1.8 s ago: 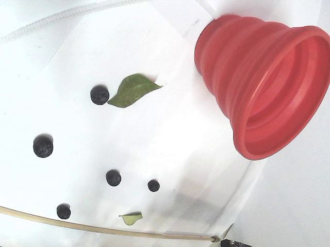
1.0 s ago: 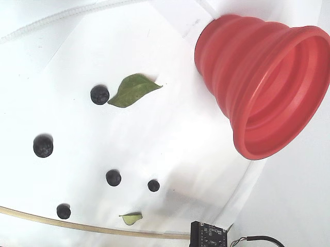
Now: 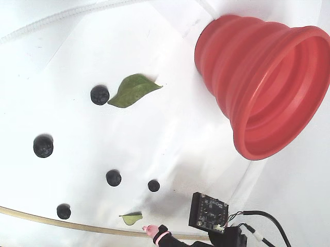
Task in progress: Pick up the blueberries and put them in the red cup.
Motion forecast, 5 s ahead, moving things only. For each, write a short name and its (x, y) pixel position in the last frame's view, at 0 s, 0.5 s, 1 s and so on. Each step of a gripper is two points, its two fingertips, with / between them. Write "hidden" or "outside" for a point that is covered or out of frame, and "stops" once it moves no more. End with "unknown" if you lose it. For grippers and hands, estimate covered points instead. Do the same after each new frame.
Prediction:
pink-tipped gripper: (147, 228)/(159, 231) (143, 216)/(155, 218) (139, 201)/(151, 203) (137, 188)/(151, 193) (136, 185)/(152, 190) (140, 181)/(155, 187) (143, 182)/(158, 189) (144, 184)/(158, 190) (143, 183)/(158, 189) stops

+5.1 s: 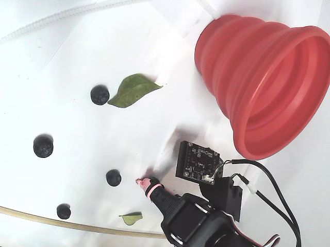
small blueberry: hidden hidden (159, 197) (167, 203) (180, 212) (193, 215) (204, 213) (223, 206) (250, 189) (262, 179) hidden
pink-tipped gripper: (141, 181)/(156, 187) (142, 182)/(156, 187) (146, 191)/(160, 194) (155, 202)/(169, 204) (169, 212)/(182, 213) (181, 215)/(195, 215) (193, 214)/(206, 214) (212, 206)/(225, 206) (239, 189)/(252, 190) (249, 180)/(262, 181) (243, 181)/(259, 181)

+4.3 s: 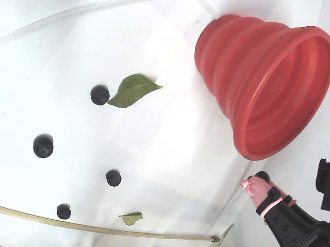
pink-tipped gripper: (251, 180)/(263, 181) (245, 180)/(260, 181) (240, 181)/(256, 182) (230, 193)/(246, 193) (217, 237)/(234, 233) outside outside outside (118, 244)/(138, 243) (112, 229)/(134, 229) (105, 214)/(129, 214)

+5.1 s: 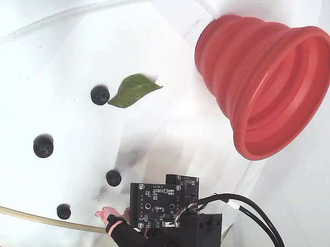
medium blueberry: (113, 178) (113, 178) (113, 178) (113, 178) (113, 178) (116, 179) (122, 183) (128, 187) (137, 193) (150, 204) (162, 215)
pink-tipped gripper: (104, 210)/(128, 211) (103, 198)/(128, 201) (102, 188)/(126, 192) (100, 184)/(125, 188) (99, 180)/(123, 184) (101, 179)/(124, 183) (108, 182)/(131, 185) (115, 185)/(137, 188) (124, 191)/(146, 194) (137, 203)/(159, 204) (151, 214)/(172, 215)

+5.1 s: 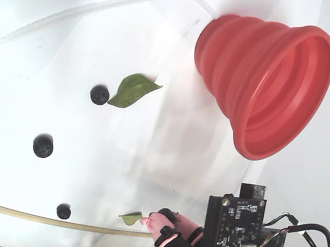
medium blueberry: (165, 218) (198, 204) (232, 188) (263, 168) hidden hidden hidden hidden hidden hidden hidden
pink-tipped gripper: (153, 217)/(174, 217) (187, 203)/(206, 204) (221, 187)/(238, 189) (254, 165)/(268, 169) (273, 151)/(286, 158) (252, 159)/(267, 164) (210, 180)/(230, 180) (191, 211)/(213, 205) (155, 222)/(182, 214) (120, 233)/(150, 222) (92, 241)/(124, 228)

